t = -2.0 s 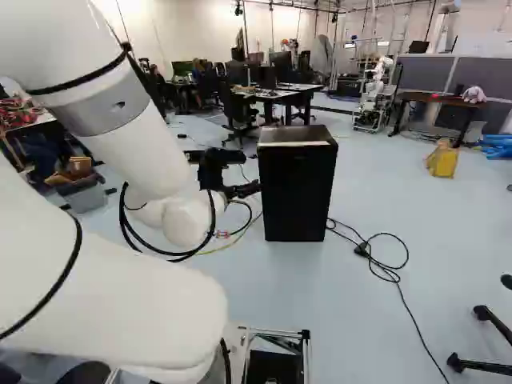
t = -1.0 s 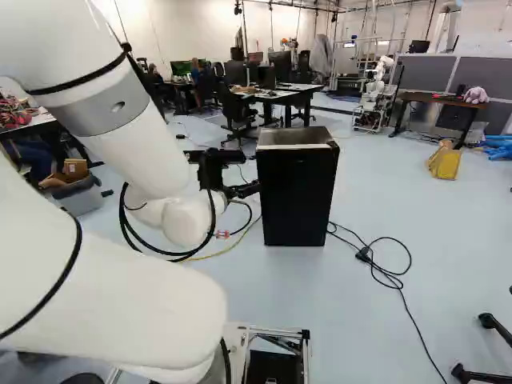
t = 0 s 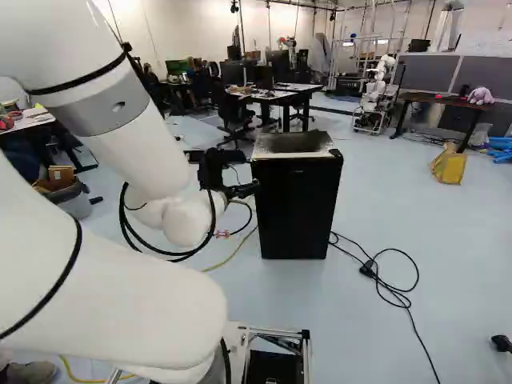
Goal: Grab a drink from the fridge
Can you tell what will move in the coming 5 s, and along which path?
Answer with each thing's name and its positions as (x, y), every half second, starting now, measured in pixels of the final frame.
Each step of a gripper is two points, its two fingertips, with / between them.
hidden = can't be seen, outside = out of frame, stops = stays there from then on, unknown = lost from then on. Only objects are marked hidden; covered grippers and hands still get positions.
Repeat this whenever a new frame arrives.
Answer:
black mini fridge door: (296, 207) (295, 213) (295, 218) stops
black gripper with orange fingertips: (259, 182)/(219, 173) (259, 182)/(219, 173) (259, 182)/(219, 173) (259, 182)/(219, 173) (257, 181)/(218, 171) (254, 182)/(215, 173) (253, 186)/(216, 177) (254, 191)/(219, 181) (254, 194)/(222, 184) (253, 195)/(223, 185) (250, 194)/(222, 184)

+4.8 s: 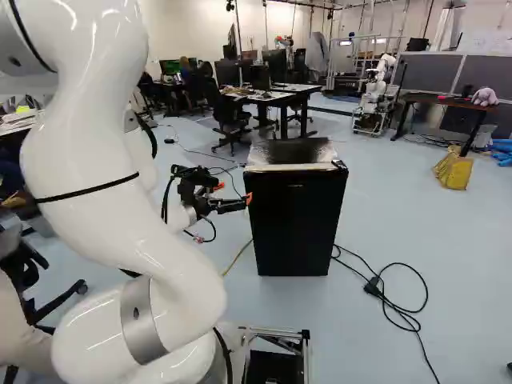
black gripper with orange fingertips: (252, 195)/(224, 185) (247, 193)/(220, 182) (248, 190)/(225, 177) (250, 188)/(230, 173) (254, 190)/(236, 173) (256, 189)/(237, 171) (258, 190)/(240, 173) (260, 194)/(243, 177) (261, 195)/(244, 178) (262, 197)/(244, 179) (262, 203)/(245, 184)

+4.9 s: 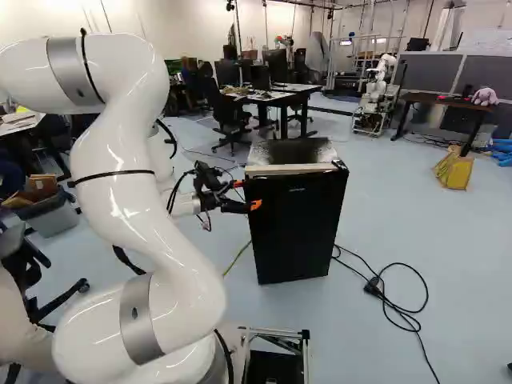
black mini fridge door: (295, 226) (297, 231) (298, 235) (300, 239) (300, 240) (303, 242) (310, 247) (316, 250) (322, 252) (331, 255) (344, 257)
red soda can: hidden hidden hidden hidden hidden hidden hidden (297, 235) (305, 239) (320, 246) (336, 249)
black gripper with orange fingertips: (262, 202)/(245, 183) (262, 208)/(245, 188) (262, 213)/(246, 192) (265, 217)/(250, 196) (271, 223)/(260, 198) (277, 235)/(273, 204) (280, 249)/(284, 213) (286, 257)/(297, 219) (294, 258)/(314, 221) (308, 258)/(333, 222) (321, 258)/(350, 223)

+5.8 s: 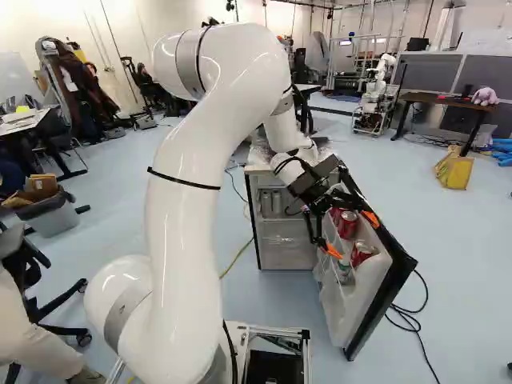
black gripper with orange fingertips: (342, 258)/(378, 225) (348, 254)/(369, 214) (352, 239)/(354, 201) (344, 222)/(331, 189) (333, 211)/(314, 185) (323, 199)/(297, 182) (317, 199)/(289, 185) (312, 202)/(284, 189) (315, 211)/(290, 196) (324, 225)/(302, 204) (330, 238)/(311, 212)

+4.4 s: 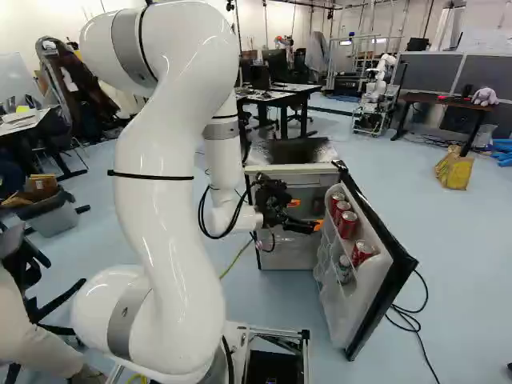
black gripper with orange fingertips: (322, 222)/(300, 202) (330, 238)/(311, 212) (330, 239)/(312, 213) (332, 245)/(318, 216) (336, 252)/(325, 220) (338, 259)/(329, 224) (338, 261)/(332, 225) (343, 259)/(341, 223) (348, 258)/(346, 222) (351, 258)/(348, 222) (355, 258)/(350, 222)

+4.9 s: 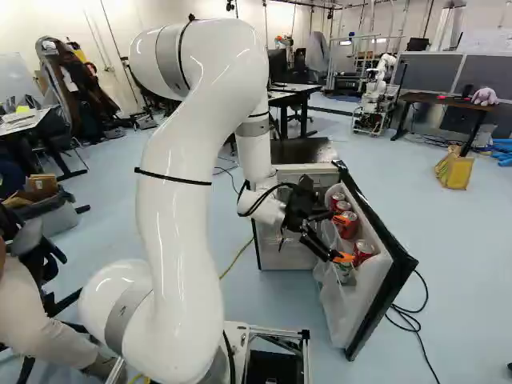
red soda can: (362, 254) (362, 254) (362, 254) (362, 254) (363, 254) (363, 254) (363, 254) (369, 255) (373, 255) (376, 256) (378, 256)
black gripper with orange fingertips: (354, 258)/(350, 222) (358, 258)/(352, 222) (362, 257)/(355, 223) (364, 255)/(358, 226) (366, 253)/(360, 229) (366, 253)/(361, 229) (368, 256)/(362, 232) (371, 262)/(365, 237) (374, 261)/(367, 236) (376, 258)/(368, 234) (382, 257)/(373, 233)

